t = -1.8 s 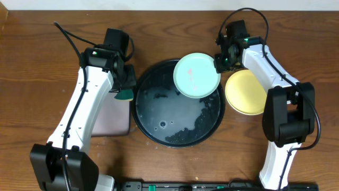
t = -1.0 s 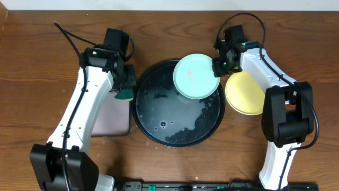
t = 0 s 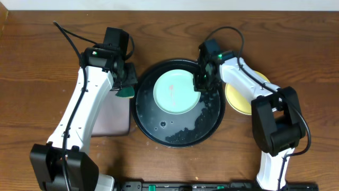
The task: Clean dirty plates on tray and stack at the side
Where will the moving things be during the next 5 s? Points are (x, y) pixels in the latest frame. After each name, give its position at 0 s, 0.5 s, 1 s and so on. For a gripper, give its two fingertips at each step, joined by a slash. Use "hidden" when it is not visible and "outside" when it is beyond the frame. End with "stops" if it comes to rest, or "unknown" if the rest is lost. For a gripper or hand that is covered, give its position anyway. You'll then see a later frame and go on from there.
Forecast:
green and yellow sponge: (126, 89) (145, 93) (164, 97) (173, 99) (173, 96) (169, 98) (176, 98) (172, 95) (170, 98) (174, 100) (165, 90)
robot's left gripper: (123, 81)/(125, 80) (151, 82)/(153, 82) (164, 93)/(166, 93) (179, 98)/(180, 98) (171, 85)/(172, 85) (166, 96)/(167, 96) (185, 91)/(187, 92) (167, 85)/(168, 85) (166, 99)/(168, 99) (182, 94)/(184, 95) (159, 85)/(161, 85)

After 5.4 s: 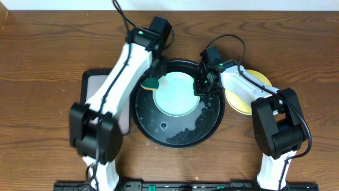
mint green plate: (176, 94) (179, 97) (186, 92) (200, 77) (208, 67) (203, 78) (211, 91) (251, 82) (256, 84) (252, 89) (249, 92)
green and yellow sponge: (151, 80) (142, 77) (136, 76) (136, 77) (136, 77) (136, 77) (136, 77) (136, 77) (127, 80) (117, 83) (111, 92)
robot's left gripper: (151, 73)/(152, 73) (135, 66)/(137, 66) (134, 68)/(136, 68) (134, 68)/(136, 68) (134, 68)/(136, 68) (134, 68)/(136, 68) (135, 68)/(136, 68) (135, 68)/(136, 68) (134, 68)/(136, 68) (120, 74)/(122, 73) (108, 90)/(109, 90)
robot's right gripper: (198, 93)/(198, 93) (199, 94)/(199, 94) (209, 88)/(209, 88) (220, 79)/(220, 79) (232, 74)/(232, 74) (221, 82)/(221, 82) (226, 82)/(226, 82) (282, 86)/(282, 86) (279, 98)/(279, 98) (261, 90)/(281, 98) (254, 80)/(282, 88)

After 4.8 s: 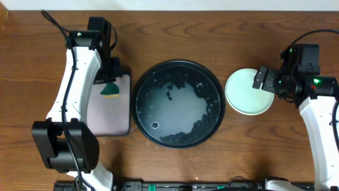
green and yellow sponge: (110, 85) (113, 101) stops
robot's left gripper: (108, 81)/(110, 81) (106, 97)/(115, 95) (101, 90)/(114, 87) (80, 80)/(104, 74) (80, 80)/(104, 74) (80, 80)/(104, 74) (80, 80)/(104, 74) (80, 80)/(104, 74) (80, 80)/(104, 74) (80, 81)/(104, 75) (77, 82)/(102, 78)
robot's right gripper: (256, 78)/(283, 86) (253, 83)/(281, 91) (255, 82)/(283, 90) (274, 75)/(307, 82) (273, 100)/(307, 107) (272, 94)/(305, 98) (256, 101)/(285, 102) (247, 108)/(274, 108) stops

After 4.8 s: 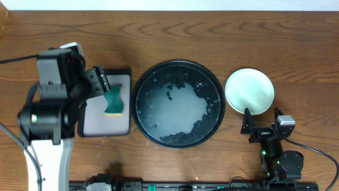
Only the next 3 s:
robot's left gripper: (79, 78)/(103, 71) (78, 97)/(104, 95) (88, 103)/(112, 103) (94, 109)/(116, 109) stops

